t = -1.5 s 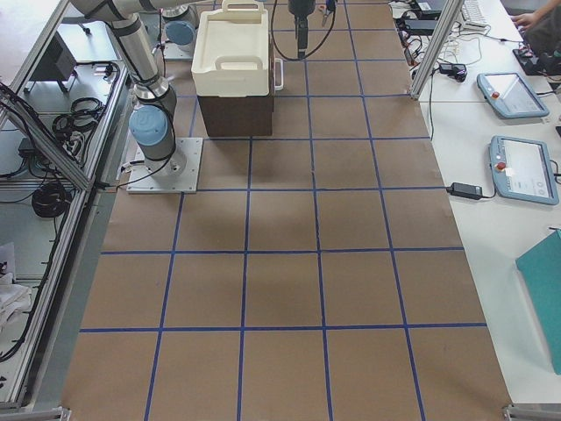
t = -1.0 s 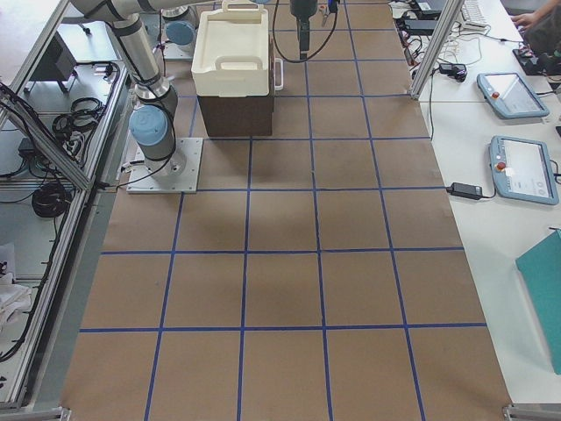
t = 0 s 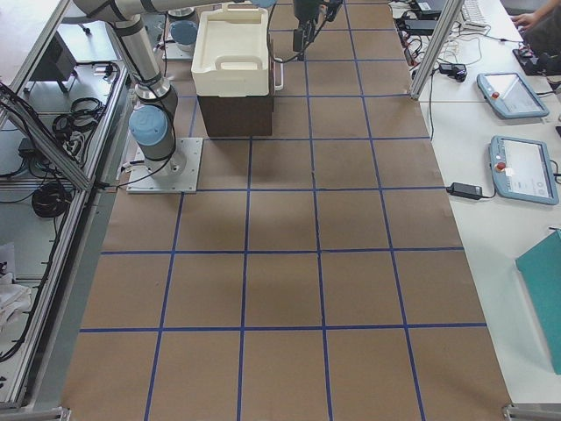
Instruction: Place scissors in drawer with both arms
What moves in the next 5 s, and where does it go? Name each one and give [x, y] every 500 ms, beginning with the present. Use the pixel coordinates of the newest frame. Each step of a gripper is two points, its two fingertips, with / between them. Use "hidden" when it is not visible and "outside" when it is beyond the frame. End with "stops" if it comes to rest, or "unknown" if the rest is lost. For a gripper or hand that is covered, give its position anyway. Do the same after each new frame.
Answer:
robot's left gripper: outside [310, 5]/[307, 14] [315, 8]/[306, 16] [318, 5]/[304, 10] [326, 6]/[310, 9] [334, 9]/[318, 10] [334, 16]/[318, 15] [333, 17]/[317, 16] stops
robot's right gripper: [312, 44]/[301, 60] [319, 43]/[301, 56] [320, 41]/[300, 51] [317, 46]/[296, 53] [314, 52]/[293, 56] [312, 59]/[291, 61] [310, 63]/[289, 64] [308, 68]/[288, 68] [305, 71]/[285, 70] [303, 73]/[284, 71] [303, 75]/[283, 73]

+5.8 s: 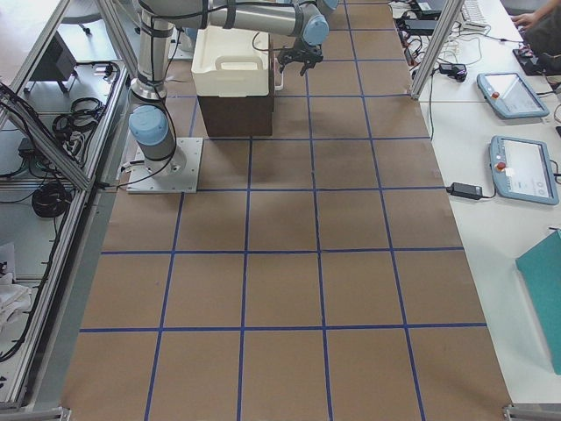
wooden drawer with white handle: [253, 78] [253, 78] [253, 78] [253, 78] [253, 78] [254, 78] [258, 78] [262, 78] [265, 79] [268, 79] [272, 79]
robot's left gripper: [329, 17]/[321, 17] [329, 17]/[320, 17] [329, 17]/[320, 17] [328, 17]/[321, 17] [327, 17]/[322, 17] [328, 13]/[323, 13] outside outside outside outside outside
robot's right gripper: [300, 76]/[280, 72] [297, 79]/[278, 75] [296, 80]/[277, 76] [296, 81]/[278, 77] [296, 83]/[277, 79] [297, 82]/[278, 79] [302, 81]/[283, 79] [306, 81]/[287, 80] [309, 81]/[290, 80] [313, 80]/[294, 81] [317, 81]/[298, 81]

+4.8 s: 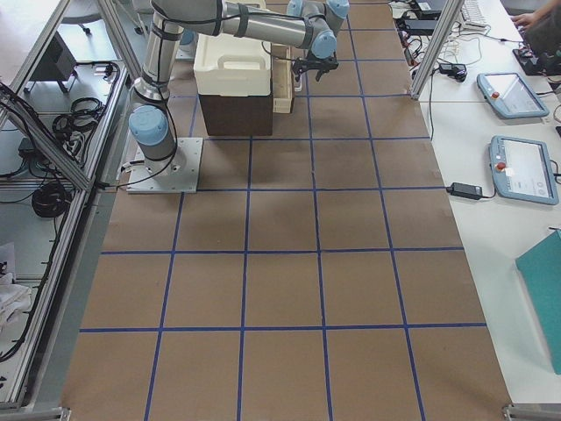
wooden drawer with white handle: [271, 79] [274, 79] [277, 79] [280, 79] [284, 80] [286, 80] [288, 80] [290, 80] stops
robot's right gripper: [315, 81]/[297, 81] [320, 81]/[301, 82] [324, 81]/[305, 83] [326, 79]/[307, 82] [328, 79]/[309, 82] [331, 78]/[313, 81] [334, 79]/[316, 83] [336, 79]/[318, 83] [337, 79]/[319, 83] [338, 80]/[321, 84] [341, 69]/[323, 76]

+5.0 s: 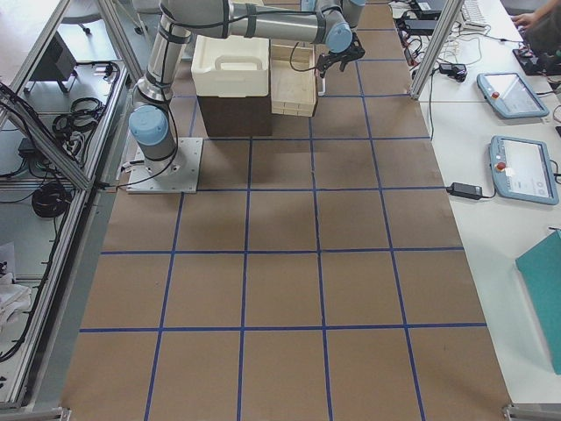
orange-handled scissors: hidden hidden hidden hidden hidden [301, 61] [298, 64] [294, 68] [292, 71] [292, 73] [291, 75]
robot's left gripper: outside outside [308, 9]/[301, 10] [310, 28]/[302, 29] [309, 46]/[302, 47] [304, 61]/[297, 61] [299, 66]/[292, 66] [297, 70]/[290, 70] [295, 72]/[287, 72] [299, 71]/[277, 68] [300, 66]/[278, 64]
robot's right gripper: [341, 70]/[323, 76] [342, 54]/[331, 68] [339, 53]/[339, 70] [331, 52]/[336, 69] [322, 50]/[327, 67] stops

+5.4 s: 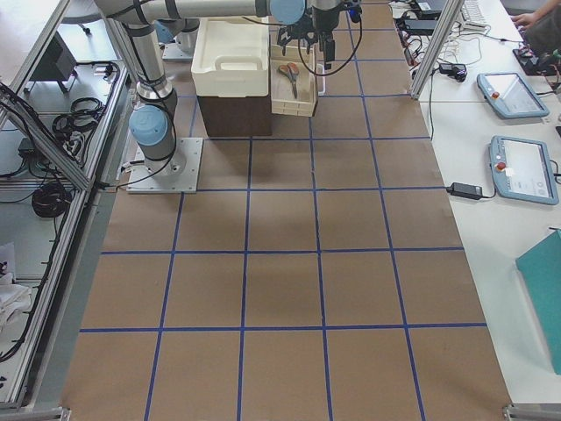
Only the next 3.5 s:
robot's left gripper: [308, 51]/[286, 53] [319, 16]/[300, 23] outside outside outside stops

